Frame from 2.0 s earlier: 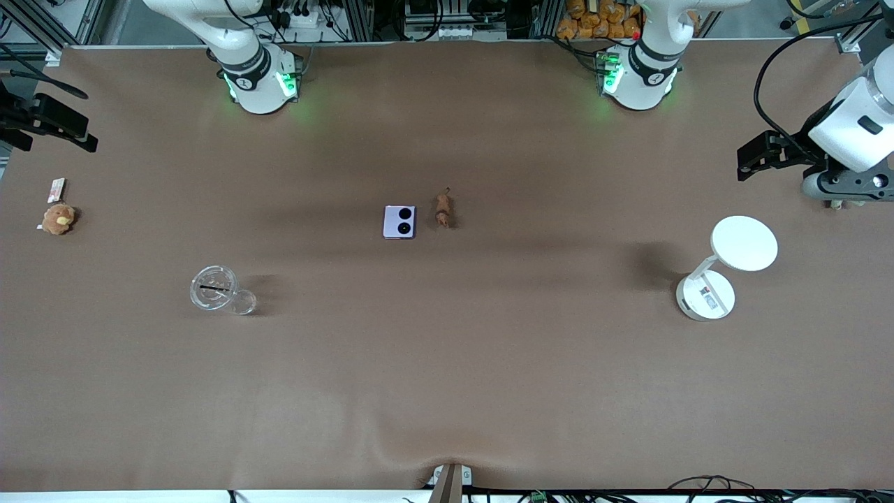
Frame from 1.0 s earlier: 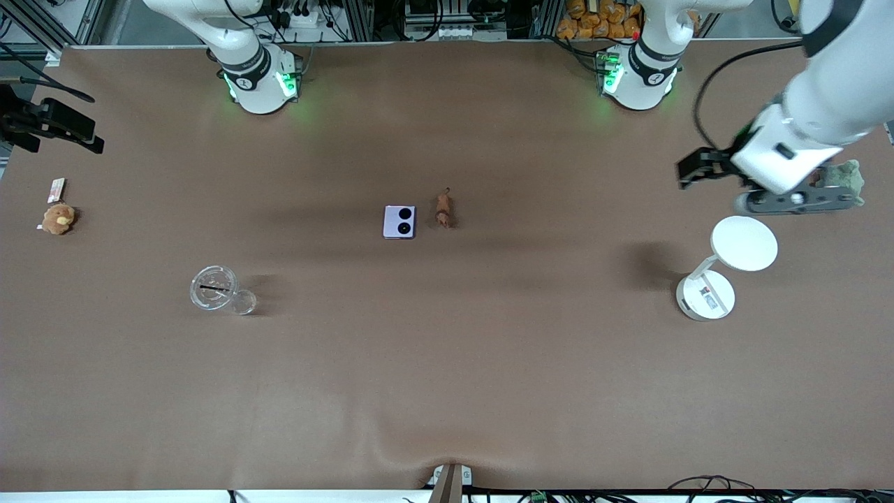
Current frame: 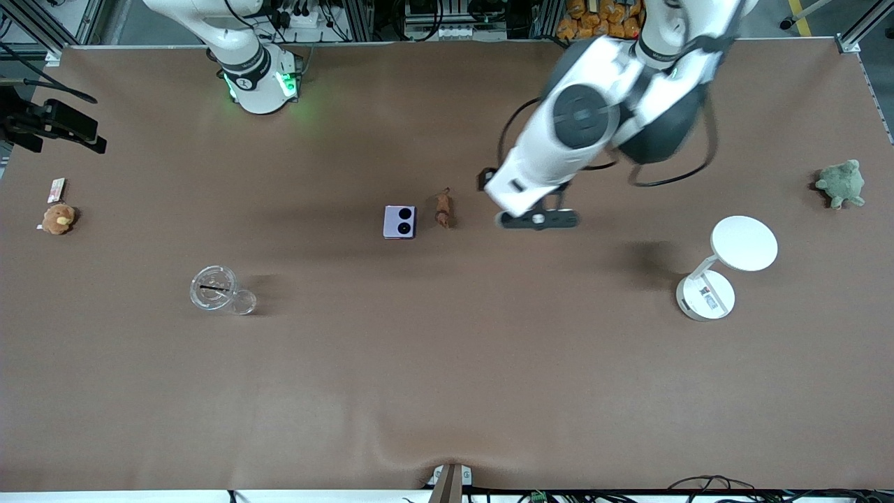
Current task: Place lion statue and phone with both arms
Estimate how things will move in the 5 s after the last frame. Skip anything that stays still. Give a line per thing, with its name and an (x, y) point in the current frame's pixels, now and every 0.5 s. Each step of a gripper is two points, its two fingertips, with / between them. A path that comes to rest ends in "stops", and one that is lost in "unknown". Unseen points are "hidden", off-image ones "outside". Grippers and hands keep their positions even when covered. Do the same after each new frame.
brown lion statue: (443, 208) hidden hidden hidden hidden hidden hidden hidden hidden (648, 299) (648, 299)
robot's left gripper: (492, 190)/(537, 190) (437, 211)/(475, 206) (428, 215)/(463, 211) (429, 215)/(457, 210) (435, 217)/(449, 214) (501, 267)/(516, 262) (596, 307)/(612, 303) (630, 311)/(647, 310) (639, 307)/(658, 307) (633, 312)/(676, 314) (662, 282)/(714, 279)
robot's right gripper: (43, 147)/(103, 147) (44, 146)/(103, 147) (44, 146)/(103, 147) (45, 147)/(104, 148) (67, 153)/(126, 151) (123, 153)/(182, 150) (236, 179)/(284, 180) (300, 197)/(345, 199) (334, 208)/(374, 209) (361, 209)/(399, 208) (376, 220)/(411, 218)

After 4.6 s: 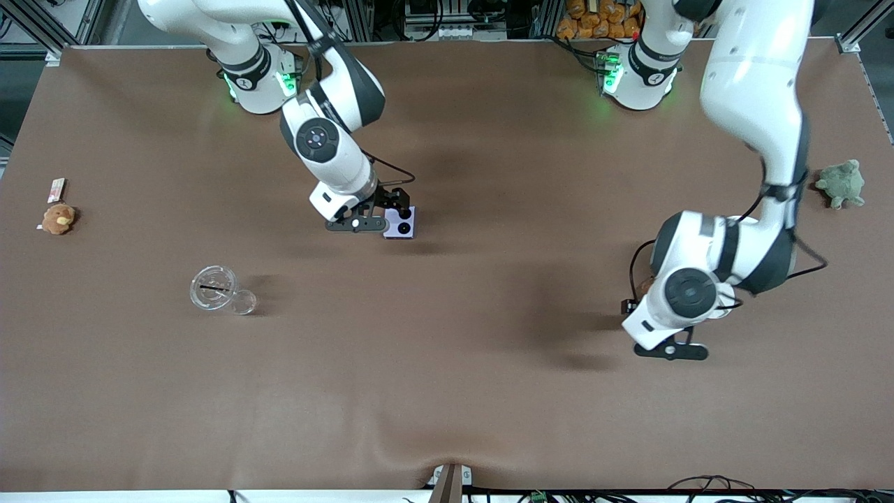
lavender flip phone: (400, 221) (400, 221) (400, 221) (400, 221) (400, 221) (390, 236) (336, 270) (306, 287) (298, 294) stops
robot's left gripper: (636, 312)/(679, 314) (667, 271)/(719, 268) (728, 203)/(788, 202) (731, 168)/(793, 173) (756, 156)/(819, 158) (759, 153)/(824, 155) (760, 159)/(825, 162) (758, 158)/(823, 163) (757, 156)/(820, 162) (756, 157)/(819, 163) (750, 164)/(811, 170)
robot's right gripper: (364, 211)/(400, 210) (377, 219)/(411, 218) (379, 219)/(413, 219) (382, 219)/(415, 219) (385, 218)/(417, 218) (380, 227)/(409, 229) (321, 264)/(351, 269) (285, 280)/(315, 283) (287, 287)/(316, 291) (281, 291)/(315, 296) (277, 289)/(314, 293)

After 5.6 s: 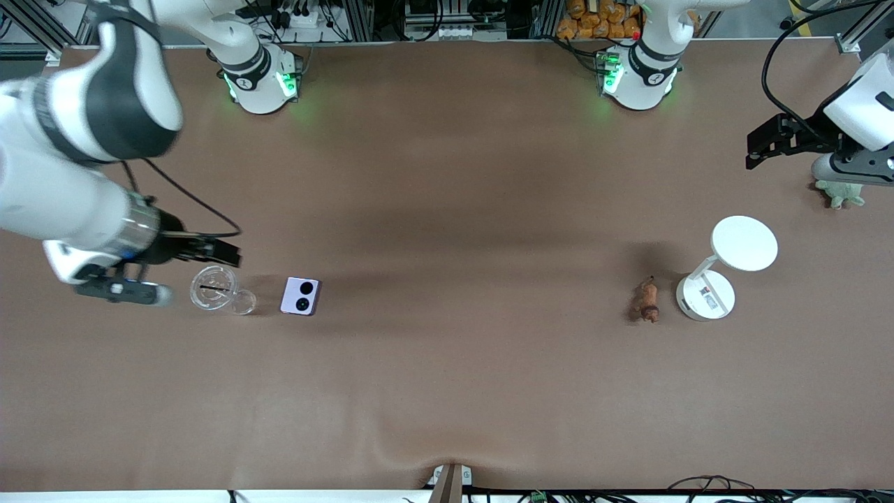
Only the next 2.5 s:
robot's right gripper: (191, 256)/(238, 262) (95, 215)/(146, 223) (11, 143)/(72, 151) outside/(58, 127) (0, 123)/(61, 132) (10, 152)/(68, 161)

